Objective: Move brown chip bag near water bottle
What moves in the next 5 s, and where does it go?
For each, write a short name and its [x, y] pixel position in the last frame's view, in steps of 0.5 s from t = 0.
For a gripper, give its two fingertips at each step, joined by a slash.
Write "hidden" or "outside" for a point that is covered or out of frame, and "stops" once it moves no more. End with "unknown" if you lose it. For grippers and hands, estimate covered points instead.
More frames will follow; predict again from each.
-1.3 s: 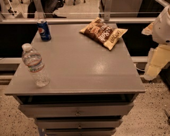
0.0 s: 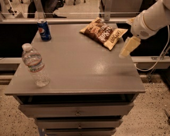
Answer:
brown chip bag: [103, 33] [103, 33] [103, 33] [103, 33] [103, 33] [103, 33] [101, 33] [105, 30] [109, 24] [108, 25] [103, 26]
robot gripper: [120, 57]/[127, 22] [114, 47]/[125, 16] [109, 40]/[123, 13] [107, 38]/[122, 16] [105, 39]/[120, 21] [105, 38]/[115, 26] [105, 35]/[109, 29] [110, 28]/[112, 25] [114, 19]/[115, 18] [113, 19]/[114, 18] [109, 20]/[110, 18]

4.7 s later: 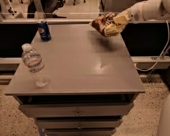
brown chip bag: [108, 25] [102, 28] [99, 36] [96, 37] [88, 42] [77, 52] [69, 60] [66, 61] [64, 62] [63, 64] [62, 65]
robot gripper: [113, 19]/[114, 18] [108, 22]/[109, 20] [103, 27]/[105, 24] [101, 28]/[102, 25] [94, 33]/[96, 31] [83, 44]/[84, 41] [75, 53]/[77, 49] [72, 56]/[74, 53] [69, 58]/[70, 54] [69, 63]/[72, 47] [76, 65]/[79, 38]

